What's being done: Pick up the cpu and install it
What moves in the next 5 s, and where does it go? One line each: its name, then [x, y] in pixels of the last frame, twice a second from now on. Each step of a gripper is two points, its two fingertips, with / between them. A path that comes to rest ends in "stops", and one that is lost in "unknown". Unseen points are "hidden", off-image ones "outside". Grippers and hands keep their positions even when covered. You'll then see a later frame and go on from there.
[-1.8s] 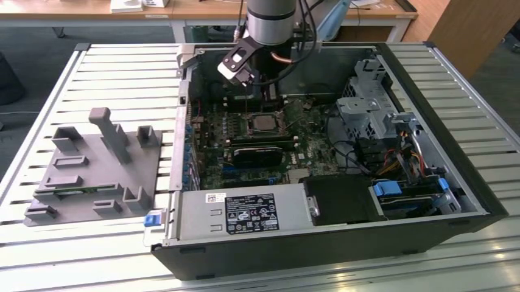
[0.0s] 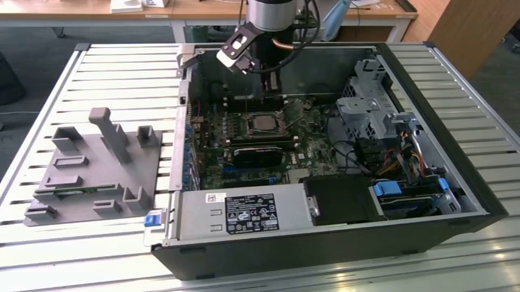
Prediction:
gripper: [268, 108]/[268, 108] [268, 104]/[268, 104] [268, 101]/[268, 101] [269, 104]/[269, 103] [269, 105]/[269, 105] [272, 105]/[272, 105] [277, 105]/[277, 105] [283, 105]/[283, 105] [288, 105]/[288, 105] stops

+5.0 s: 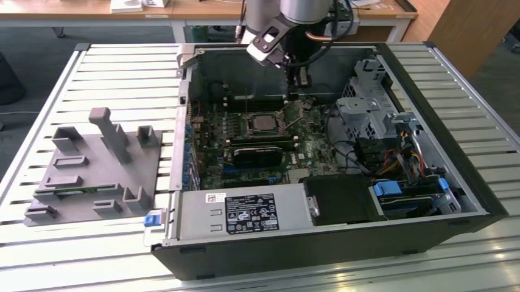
gripper: [291, 105]/[291, 105] [293, 104]/[293, 104] [297, 103]/[297, 102] [300, 104]/[300, 103] [302, 104]/[302, 104] [305, 105]/[305, 105] [307, 105]/[307, 105] [309, 106]/[309, 106] [310, 108]/[310, 108] [308, 110]/[308, 110] [305, 111]/[305, 110]

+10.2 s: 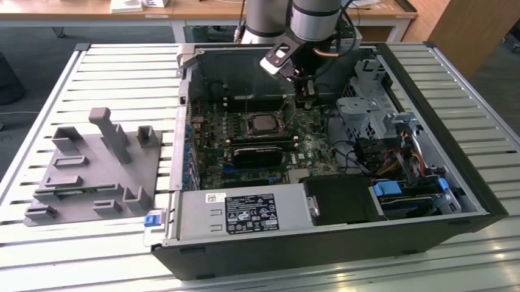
metal CPU socket lever: [289, 120] [288, 120] [288, 119] [287, 119] [286, 118] [285, 118] [284, 118] [282, 118] [281, 119] [279, 120] [277, 121]
gripper: [298, 111]/[298, 111] [298, 111]/[297, 111] [297, 112]/[297, 111] [295, 112]/[295, 111] [292, 111]/[292, 111] [290, 111]/[290, 110] [287, 111]/[287, 111] [286, 112]/[286, 112] [282, 115]/[282, 114] [278, 116]/[278, 116] [275, 116]/[275, 116]

